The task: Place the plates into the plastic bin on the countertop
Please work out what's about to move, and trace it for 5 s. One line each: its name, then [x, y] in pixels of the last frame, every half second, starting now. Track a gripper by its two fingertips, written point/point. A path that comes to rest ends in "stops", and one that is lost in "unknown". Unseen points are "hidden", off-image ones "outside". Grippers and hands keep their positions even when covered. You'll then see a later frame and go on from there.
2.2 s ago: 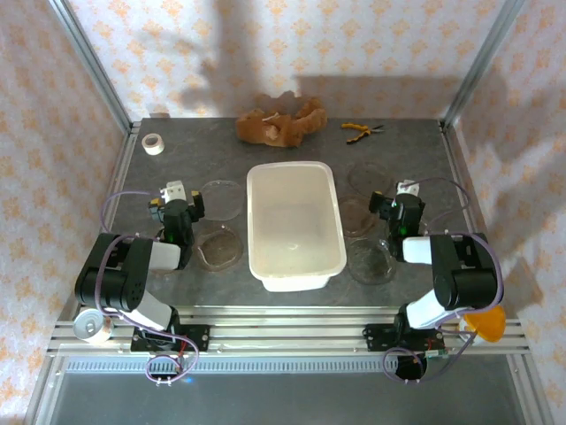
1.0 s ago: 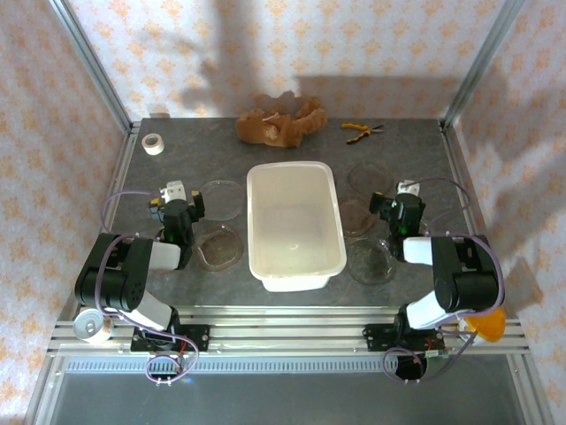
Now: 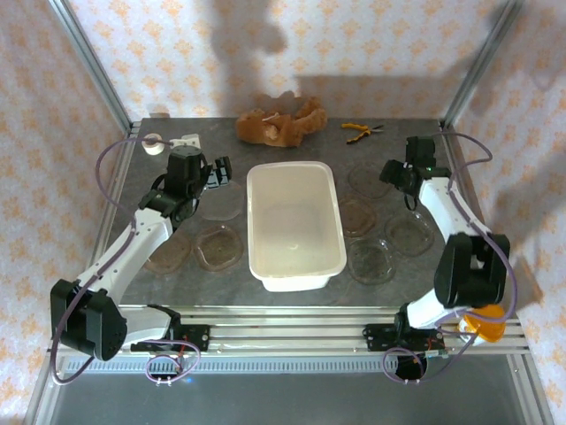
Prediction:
clear grey plate: [371, 179] [370, 179] [370, 180] [373, 182] [371, 178] [369, 174] [359, 158] [349, 143] [342, 135] [340, 139] [334, 147]
robot's left gripper: [188, 166]/[221, 161] [193, 162]/[225, 157] [196, 155]/[229, 151] [198, 157]/[231, 153] [199, 155]/[232, 151] [209, 140]/[239, 137] [263, 119]/[292, 121] [295, 134]/[321, 139] [303, 141]/[322, 143] [307, 141]/[319, 143] [309, 135]/[315, 136]
robot's right gripper: [390, 175]/[411, 184] [388, 185]/[402, 193] [386, 191]/[394, 196] [389, 193]/[394, 195] [390, 187]/[391, 188] [395, 177]/[395, 177] [399, 133]/[399, 133] [377, 129]/[377, 129] [370, 136]/[370, 136] [368, 138]/[368, 138] [365, 140]/[365, 140]

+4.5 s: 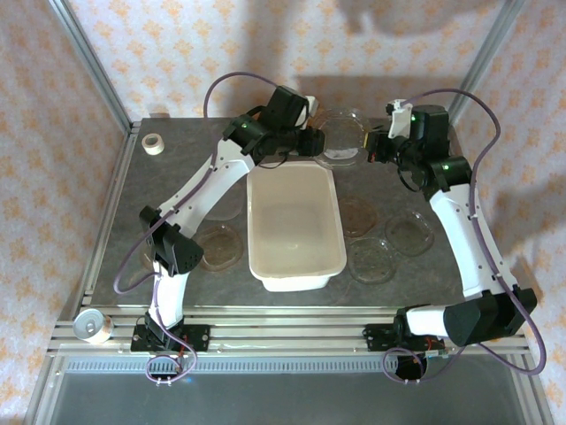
clear grey plate: [340, 139] [334, 147] [329, 155] [322, 166] [314, 184] [306, 202] [303, 210] [302, 215] stops
robot's left gripper: [307, 141]/[319, 143] [309, 135]/[315, 136] [311, 141]/[311, 141] [289, 158]/[290, 158] [271, 185]/[272, 185] [281, 199]/[281, 199] [280, 209]/[280, 209] [280, 212]/[280, 212] [279, 218]/[279, 218] [279, 216]/[280, 216] [275, 215]/[283, 214]
robot's right gripper: [368, 138]/[368, 138] [366, 140]/[366, 140] [356, 142]/[371, 143] [358, 146]/[379, 148] [361, 164]/[382, 166] [363, 171]/[384, 174] [363, 175]/[383, 179] [362, 176]/[382, 180] [360, 178]/[380, 182] [360, 179]/[379, 183] [366, 179]/[387, 182]

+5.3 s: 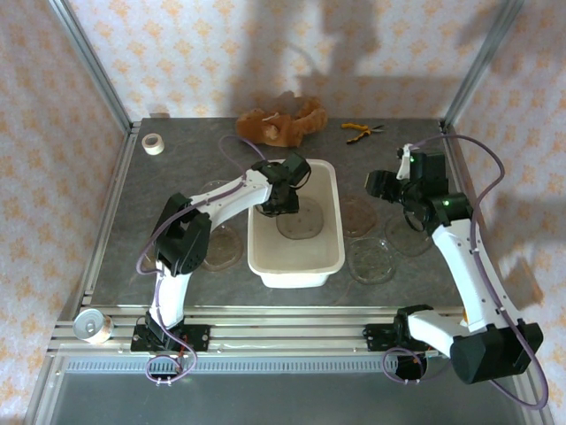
translucent brown plate: [355, 217] [355, 217] [355, 217] [355, 217] [356, 217] [356, 216] [354, 211] [355, 201] [363, 183] [372, 150] [348, 139]
robot's left gripper: [275, 210]/[289, 208] [274, 184]/[289, 184] [277, 175]/[293, 175] [266, 172]/[283, 174] [262, 174]/[280, 177] [264, 178]/[281, 182] [263, 178]/[280, 181] [262, 177]/[280, 181] [265, 165]/[283, 167] [274, 154]/[293, 153] [278, 145]/[298, 142]
robot's right gripper: [373, 181]/[394, 185] [392, 193]/[413, 200] [375, 200]/[393, 202] [366, 207]/[382, 206] [365, 212]/[378, 211] [367, 211]/[373, 211] [370, 207]/[374, 207] [376, 200]/[378, 201] [385, 186]/[385, 186] [402, 153]/[402, 153] [373, 146]/[373, 146]

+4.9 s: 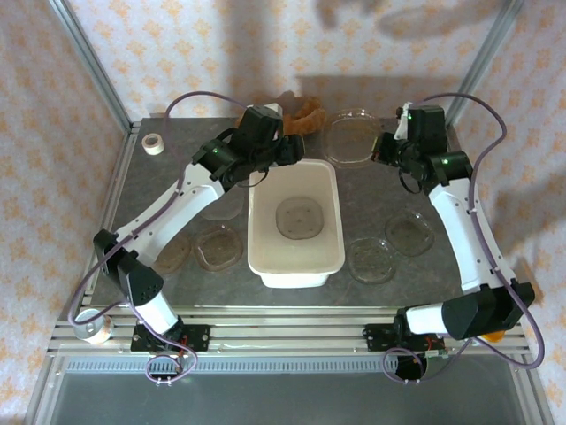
translucent brown plate: [350, 139] [338, 139] [336, 139] [334, 140] [322, 154] [305, 178] [293, 203] [297, 207] [304, 202] [308, 204] [306, 215]
robot's left gripper: [277, 148]/[297, 145] [285, 140]/[304, 136] [296, 144]/[309, 141] [305, 140]/[306, 140] [303, 146]/[303, 146] [278, 176]/[278, 176] [269, 201]/[270, 201] [276, 201]/[276, 201] [278, 198]/[279, 198] [286, 200]/[286, 200] [287, 210]/[287, 210]
robot's right gripper: [379, 145]/[379, 145] [365, 146]/[365, 146] [361, 146]/[361, 146] [359, 147]/[359, 147] [344, 148]/[374, 153] [369, 139]/[400, 147] [372, 147]/[404, 156] [377, 151]/[409, 160] [375, 156]/[406, 164] [373, 163]/[403, 172] [370, 162]/[400, 171]

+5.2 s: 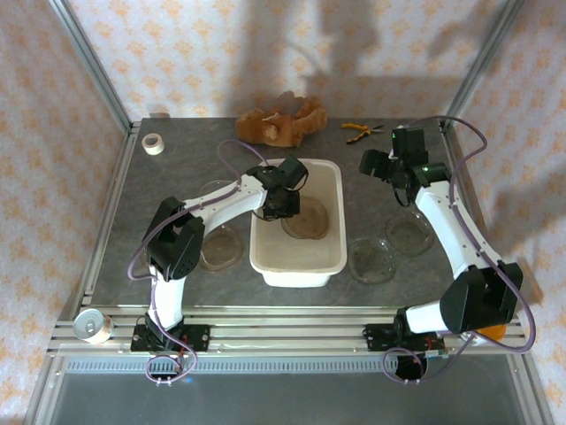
robot's left gripper: [287, 213]/[287, 213] [288, 213]/[288, 213] [285, 213]/[292, 212] [281, 211]/[297, 209] [282, 186]/[301, 184] [281, 186]/[301, 185] [281, 187]/[301, 186] [280, 186]/[299, 184] stops
robot's right gripper: [369, 163]/[398, 171] [368, 164]/[397, 172] [370, 172]/[399, 180] [380, 179]/[408, 190] [406, 201]/[431, 217] [417, 236]/[437, 259] [407, 244]/[425, 265] [408, 247]/[422, 265] [412, 252]/[421, 263] [416, 245]/[421, 251] [425, 239]/[429, 244]

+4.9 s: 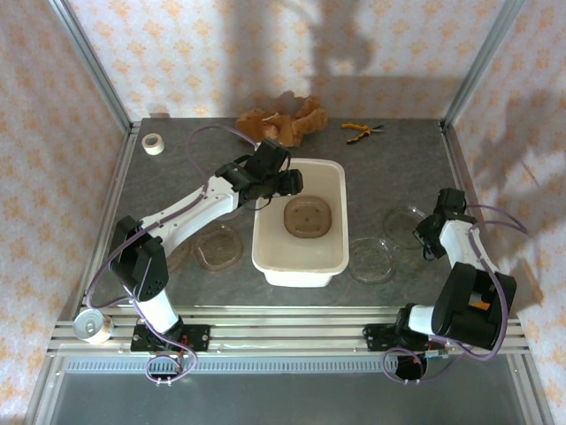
clear plate: [406, 228] [408, 228] [409, 228] [409, 228] [408, 227] [402, 228] [402, 226] [401, 225] [401, 224] [400, 222] [406, 216]
robot's right gripper: [424, 240]/[427, 244] [418, 246]/[427, 256] [416, 246]/[425, 256] [416, 246]/[425, 256] [415, 246]/[424, 255] [418, 240]/[423, 246] [421, 232]/[426, 237] [417, 231]/[425, 237] [414, 236]/[421, 241] [417, 239]/[418, 241] [426, 231]/[426, 231]

